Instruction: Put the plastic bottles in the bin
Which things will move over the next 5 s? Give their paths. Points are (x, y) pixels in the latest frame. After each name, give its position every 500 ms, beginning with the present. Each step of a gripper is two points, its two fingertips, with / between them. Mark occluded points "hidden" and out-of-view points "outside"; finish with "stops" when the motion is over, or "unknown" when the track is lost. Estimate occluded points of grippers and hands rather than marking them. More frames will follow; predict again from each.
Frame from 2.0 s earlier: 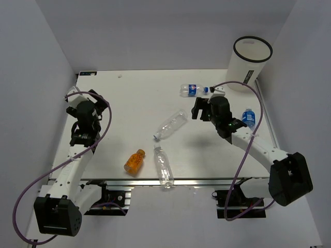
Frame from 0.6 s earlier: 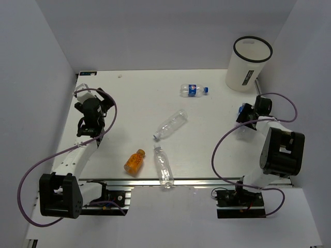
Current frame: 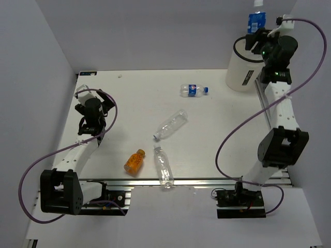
blue-label bottle with white cap: (256, 27) (249, 42) (253, 45) (252, 49) (250, 65) (244, 63) (245, 61) (242, 62) hidden hidden hidden
clear plastic bottle: (163, 167) (163, 167) (163, 167) (163, 167) (163, 167) (163, 167) (163, 167) (165, 166) (172, 151) (202, 95) (271, 26)
orange bottle: (134, 162) (134, 162) (134, 162) (134, 162) (135, 162) (138, 163) (143, 164) stops
robot's left gripper: (92, 107)/(106, 97) (97, 106)/(111, 98) (100, 104)/(114, 96) (101, 106)/(115, 98) (100, 107)/(114, 99) (101, 106)/(115, 98) (104, 114)/(117, 105) (106, 126)/(118, 116) (112, 129)/(123, 119) (121, 137)/(132, 128) (125, 142)/(137, 134)
robot's right gripper: (247, 36)/(259, 37) (249, 30)/(264, 34) (257, 9)/(278, 9) (252, 39)/(257, 39) (255, 50)/(259, 51) (248, 28)/(264, 29) (182, 97)/(195, 91) (155, 161)/(167, 151) (166, 153)/(170, 151) (193, 84)/(200, 83) (263, 22)/(271, 25)

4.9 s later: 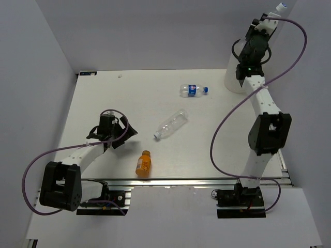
orange bottle: (144, 164) (145, 164) (145, 164) (143, 153) (161, 128) (171, 115) (185, 98) (227, 53) (244, 41) hidden (243, 54)
robot's left gripper: (124, 141)/(136, 133) (133, 151)/(147, 144) (140, 162)/(153, 159) (138, 150)/(149, 148) (165, 111)/(174, 118) (171, 106)/(178, 115) (170, 103)/(179, 115) (164, 103)/(175, 115) (160, 112)/(170, 121) (163, 117)/(172, 126) (163, 121)/(172, 129)
robot's right gripper: (258, 23)/(267, 26) (253, 36)/(269, 39) (262, 20)/(282, 24) (231, 35)/(251, 32) (184, 90)/(189, 86) (171, 103)/(177, 100) (171, 102)/(175, 101) (223, 45)/(231, 47) (251, 30)/(260, 32) (243, 39)/(253, 41) (241, 40)/(258, 44)

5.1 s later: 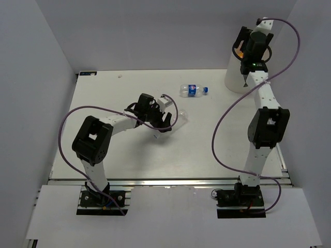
clear plastic bottle: (171, 124) (172, 121) (173, 111) (174, 112) (192, 101) (254, 42) (253, 44) (248, 48) (246, 47) (246, 46) (247, 44)
robot's left gripper: (163, 122)/(172, 129) (165, 122)/(171, 128) (166, 114)/(172, 120) (168, 114)/(174, 121) (163, 108)/(174, 116) (141, 95)/(153, 96) (138, 98)/(151, 98) (135, 97)/(148, 98) (134, 98)/(148, 98) (135, 99)/(148, 99) (137, 100)/(150, 101)
robot's right gripper: (242, 38)/(258, 42) (231, 55)/(247, 58) (183, 100)/(192, 100) (178, 100)/(185, 100) (192, 92)/(199, 93) (262, 35)/(276, 39) (262, 25)/(274, 28) (256, 35)/(268, 36) (250, 36)/(261, 39) (250, 39)/(265, 44) (257, 36)/(273, 40)

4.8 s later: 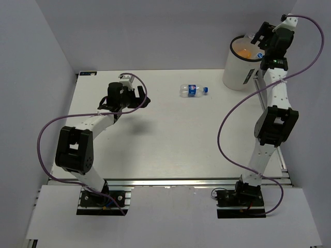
small bottle with blue cap: (193, 90) (193, 90) (193, 90) (194, 90) (197, 77) (252, 40) (263, 38) (258, 43) (255, 46) (253, 49) (253, 49)
robot's left gripper: (136, 100)/(149, 100) (137, 105)/(150, 104) (135, 110)/(148, 110) (136, 110)/(149, 111) (137, 113)/(149, 114) (136, 113)/(149, 114) (135, 114)/(148, 115) (134, 115)/(147, 115) (134, 115)/(147, 115) (132, 111)/(145, 110) (113, 107)/(128, 102)
robot's right gripper: (258, 33)/(274, 39) (216, 51)/(233, 44) (182, 82)/(189, 71) (184, 96)/(190, 85) (188, 84)/(194, 77) (257, 14)/(270, 13) (259, 32)/(268, 36) (262, 29)/(271, 34) (258, 31)/(272, 37) (267, 34)/(285, 41) (237, 112)/(249, 122)

